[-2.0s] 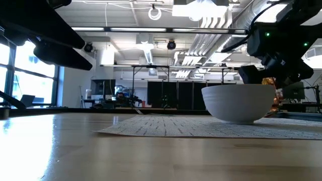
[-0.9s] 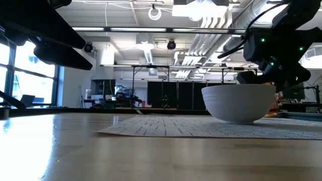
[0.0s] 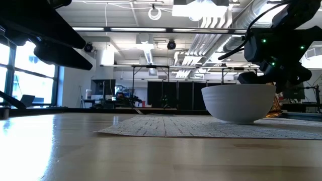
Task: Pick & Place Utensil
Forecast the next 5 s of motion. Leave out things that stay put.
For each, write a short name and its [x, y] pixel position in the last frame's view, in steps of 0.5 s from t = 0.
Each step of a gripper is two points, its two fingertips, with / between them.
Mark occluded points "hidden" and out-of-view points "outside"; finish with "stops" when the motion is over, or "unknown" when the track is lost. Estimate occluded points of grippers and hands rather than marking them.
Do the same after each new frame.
robot's left gripper: [93, 67]/[86, 47] [93, 67]/[86, 47] [93, 67]/[87, 47] [93, 67]/[87, 48] [93, 67]/[87, 48] [93, 67]/[87, 48] [92, 68]/[86, 48] [94, 66]/[88, 48] [95, 65]/[89, 49] [85, 74]/[61, 52] [79, 77]/[47, 52]
robot's right gripper: [251, 100]/[274, 95] [259, 106]/[282, 100] [263, 109]/[286, 102] [263, 107]/[286, 102] [268, 105]/[291, 102] [277, 102]/[297, 102] [279, 82]/[297, 90] [278, 55]/[289, 78] [307, 32]/[313, 56] outside outside

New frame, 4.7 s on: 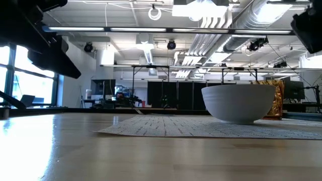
thin purple stick: hidden hidden hidden hidden hidden hidden [249, 29] [254, 59] [252, 72] [250, 75] [251, 79]
robot's left gripper: [80, 76]/[49, 52] [79, 77]/[47, 52] [79, 77]/[47, 52] [79, 77]/[47, 52] [79, 77]/[47, 52] [79, 77]/[47, 52] [79, 76]/[47, 51] [93, 65]/[72, 54] [99, 56]/[84, 40] [106, 41]/[90, 16] [106, 40]/[89, 14]
robot's right gripper: outside outside outside outside [286, 71]/[286, 71] outside [240, 3]/[240, 3] [244, 29]/[244, 29] [239, 39]/[240, 39] [233, 25]/[237, 26] [234, 8]/[238, 10]

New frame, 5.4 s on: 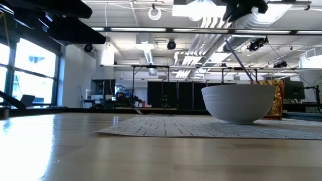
robot's left gripper: [107, 40]/[93, 15] [107, 40]/[93, 15] [107, 38]/[91, 18] [108, 37]/[91, 20] [108, 37]/[91, 20] [109, 35]/[96, 24] [109, 35]/[100, 27] stops
robot's right gripper: [223, 22]/[227, 23] [225, 58]/[230, 58] [235, 90]/[242, 89] [239, 110]/[248, 109] [239, 109]/[246, 108] [245, 114]/[251, 112] [252, 115]/[257, 114] [248, 115]/[251, 114] [252, 115]/[255, 114] [250, 116]/[252, 116] [249, 116]/[249, 116]

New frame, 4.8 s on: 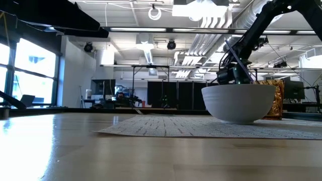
gold spoon with green handle: hidden hidden hidden hidden [192, 59] [185, 71] [180, 85] [181, 100] [180, 109] [180, 115] [180, 116]
robot's left gripper: [109, 34]/[101, 28] [109, 34]/[101, 28] [110, 34]/[101, 27] [110, 34]/[102, 26] [110, 34]/[102, 26] [110, 34]/[102, 26] [110, 34]/[102, 26] [110, 34]/[102, 26] [109, 35]/[95, 26] [109, 35]/[95, 26] [109, 36]/[92, 25]
robot's right gripper: [249, 116]/[250, 116] [247, 115]/[247, 115] [231, 103]/[231, 103] [202, 70]/[202, 70] [188, 50]/[188, 50] [181, 44]/[181, 44] [177, 85]/[177, 85] [180, 96]/[180, 96] [175, 108]/[175, 108] [175, 105]/[175, 105] [176, 112]/[178, 111]

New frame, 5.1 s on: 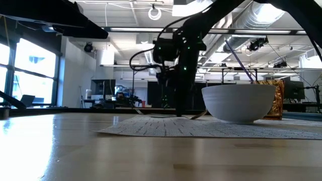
gold spoon with green handle: [180, 116] [181, 116] [182, 117] [181, 110] [178, 80] [191, 63] [213, 73] [223, 87] [225, 96] [225, 99] [225, 100]
robot's left gripper: [109, 36]/[90, 24] [108, 36]/[89, 24] [108, 36]/[88, 23] [107, 37]/[79, 21] stops
robot's right gripper: [179, 115]/[181, 114] [182, 116]/[183, 116] [185, 117]/[185, 117] [186, 121]/[186, 121] [179, 91]/[179, 91] [192, 62]/[192, 62] [213, 65]/[213, 65] [220, 88]/[220, 88] [222, 98]/[222, 98] [226, 102]/[226, 102] [223, 76]/[223, 77]

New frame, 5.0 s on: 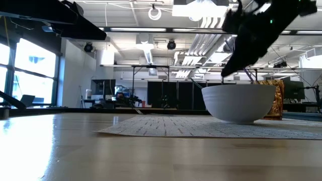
robot's left gripper: [106, 37]/[79, 20] [110, 24]/outside [125, 16]/outside [152, 60]/[161, 47] [149, 71]/[154, 67] [154, 89]/[158, 85] [151, 107]/[154, 108] [152, 111]/[152, 111] [151, 115]/[150, 116] stops
robot's right gripper: [223, 76]/[223, 77] [219, 15]/[217, 20] [220, 4]/[217, 10] [212, 9]/[208, 15] [214, 3]/[209, 9] [214, 3]/[209, 9] [210, 7]/[206, 13] [202, 16]/[199, 21] stops

